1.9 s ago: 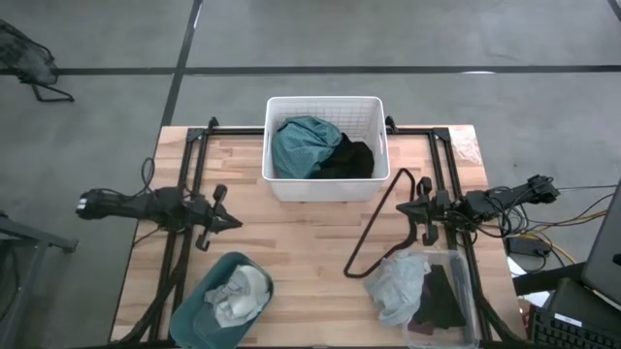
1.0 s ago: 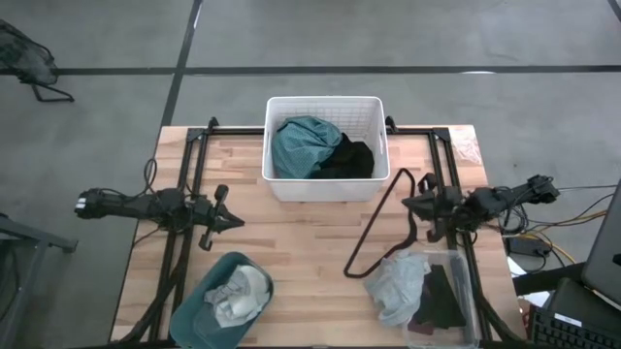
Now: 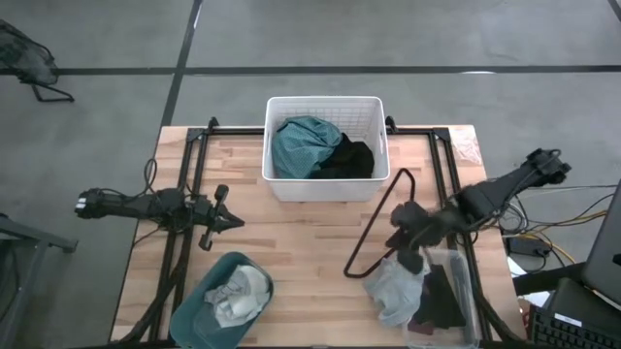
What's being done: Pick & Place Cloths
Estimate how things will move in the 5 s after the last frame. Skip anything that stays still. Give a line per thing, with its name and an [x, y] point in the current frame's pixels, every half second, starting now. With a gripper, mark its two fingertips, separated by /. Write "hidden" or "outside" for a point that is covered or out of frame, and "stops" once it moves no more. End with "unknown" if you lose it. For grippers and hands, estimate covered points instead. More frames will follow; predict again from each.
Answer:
light gray cloth: [398, 285] [398, 285] [398, 285] [399, 286] [400, 287] [406, 271] [425, 284] [436, 294] [432, 290] stops
robot's right gripper: [384, 245]/[385, 244] [398, 277]/[401, 265] [396, 280]/[400, 266] [399, 278]/[401, 270] [398, 273]/[398, 272] [411, 265]/[411, 265] [465, 278]/[465, 278] [446, 286]/[446, 286] [416, 265]/[418, 259] [365, 252]/[365, 252] [381, 204]/[381, 204]

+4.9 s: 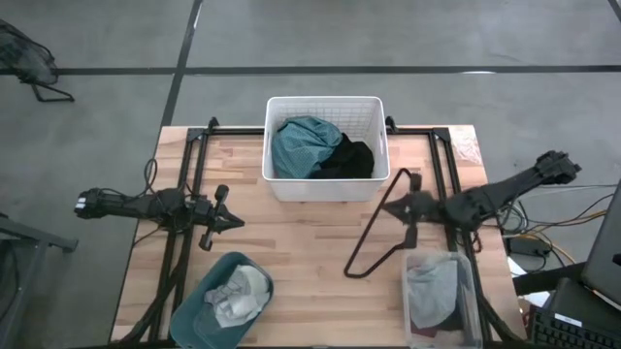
robot's right gripper: [376, 209]/[376, 209] [387, 208]/[387, 208] [392, 210]/[392, 210] [401, 204]/[401, 204] [398, 204]/[398, 204] [397, 194]/[397, 194] stops

